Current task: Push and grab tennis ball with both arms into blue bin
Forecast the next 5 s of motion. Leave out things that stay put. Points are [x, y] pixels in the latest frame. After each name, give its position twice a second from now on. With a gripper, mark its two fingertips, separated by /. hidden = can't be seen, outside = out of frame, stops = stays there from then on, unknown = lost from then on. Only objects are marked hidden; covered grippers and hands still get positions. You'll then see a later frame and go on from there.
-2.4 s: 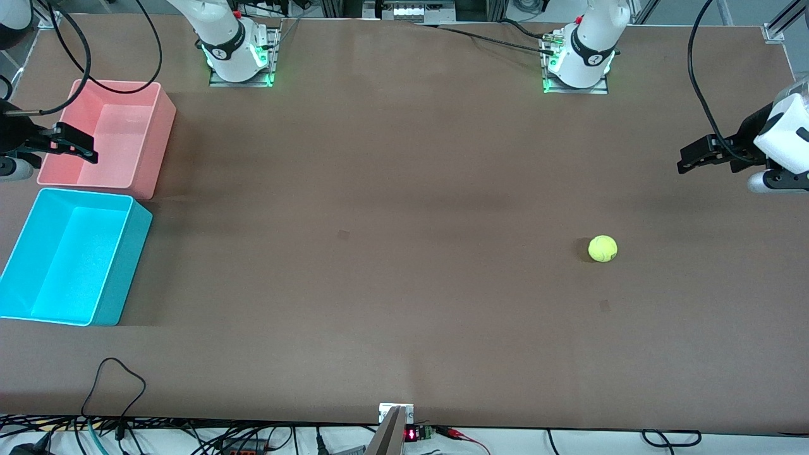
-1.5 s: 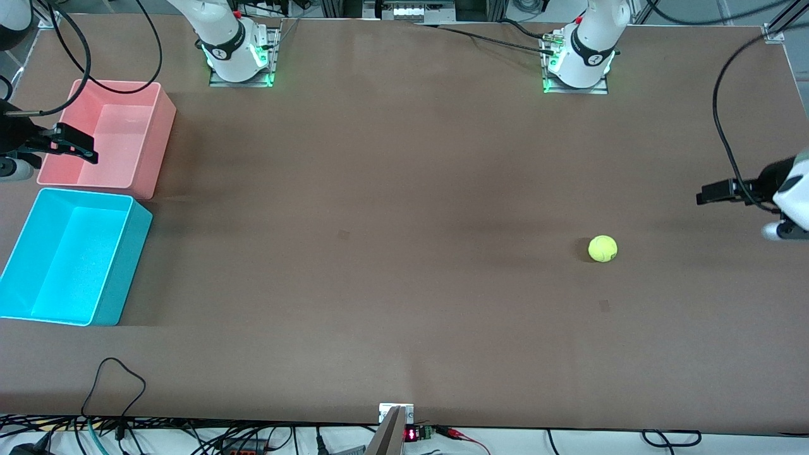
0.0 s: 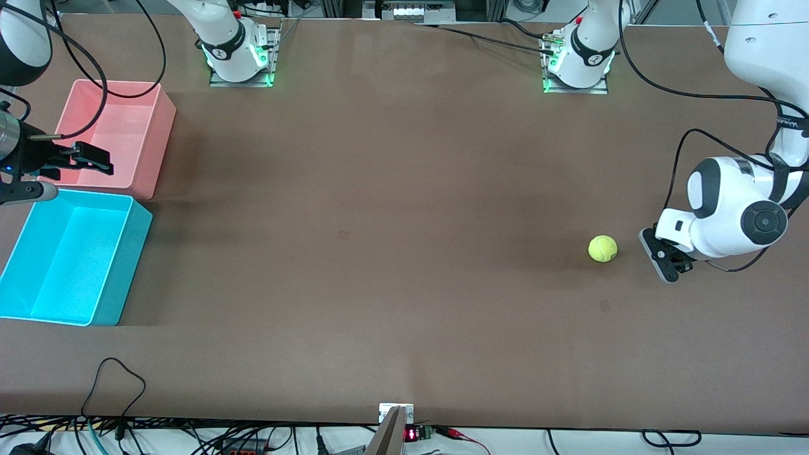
yellow tennis ball: [603, 249] [603, 249] [603, 249] [603, 249] [583, 246] [512, 236] [417, 224] [346, 219] [276, 214] hidden hidden
robot's left gripper: [654, 251]/[654, 251] [655, 252]/[655, 252] [654, 251]/[654, 251] [657, 250]/[657, 250] [641, 251]/[641, 251] [557, 252]/[557, 252] [641, 270]/[642, 270] [669, 267]/[672, 274] [685, 250]/[712, 281] [650, 237]/[695, 260] [639, 229]/[686, 240]
robot's right gripper: [62, 175]/[110, 170] [78, 180]/[123, 174] [117, 196]/[156, 190] [153, 203]/[188, 198] [164, 209]/[197, 203] [163, 210]/[196, 203] [171, 209]/[203, 201] [188, 214]/[213, 194] [194, 222]/[213, 196] stops

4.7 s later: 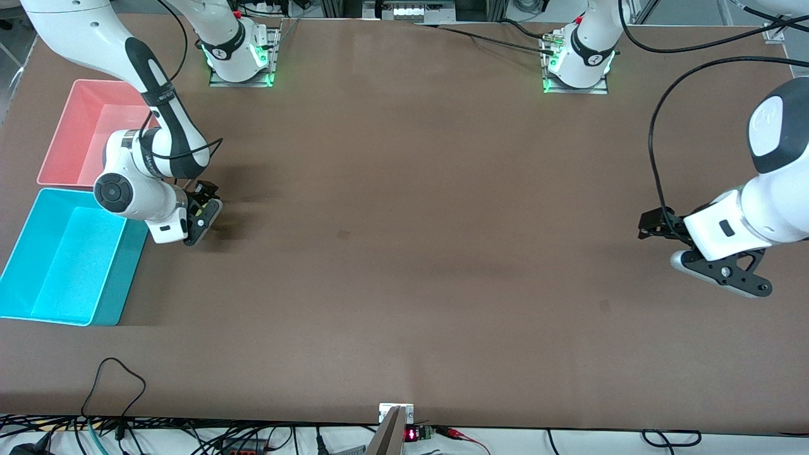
yellow tennis ball: hidden hidden hidden [176, 202] [174, 196] [172, 196] [171, 197] [171, 198] [170, 202] [146, 217] [95, 223]
robot's left gripper: [643, 234]/[689, 252] [652, 225]/[701, 235] [700, 230]/[753, 232] [709, 205]/[761, 203] [701, 200]/[752, 198] stops
robot's right gripper: [196, 225]/[214, 198] [195, 229]/[213, 202] [187, 229]/[201, 200] [171, 216]/[184, 187] [168, 208]/[181, 180] [167, 210]/[180, 181] [160, 209]/[173, 180] [162, 210]/[174, 184] [163, 211]/[174, 192] [135, 226]/[155, 209] [76, 225]/[103, 216]

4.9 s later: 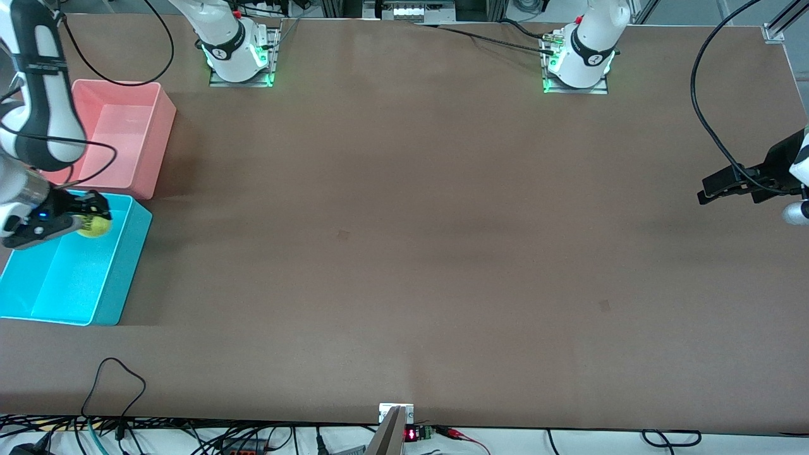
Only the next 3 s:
robot's left gripper: [702, 199]/[751, 198] [700, 199]/[750, 199] [698, 199]/[747, 199] [697, 200]/[747, 199] [694, 197]/[743, 196] [685, 189]/[733, 189] [684, 189]/[733, 189]
robot's right gripper: [84, 227]/[110, 217] [80, 217]/[104, 211] [89, 219]/[113, 213] [76, 223]/[110, 215] [29, 232]/[72, 222] [3, 214]/[53, 198] [50, 190]/[98, 181]

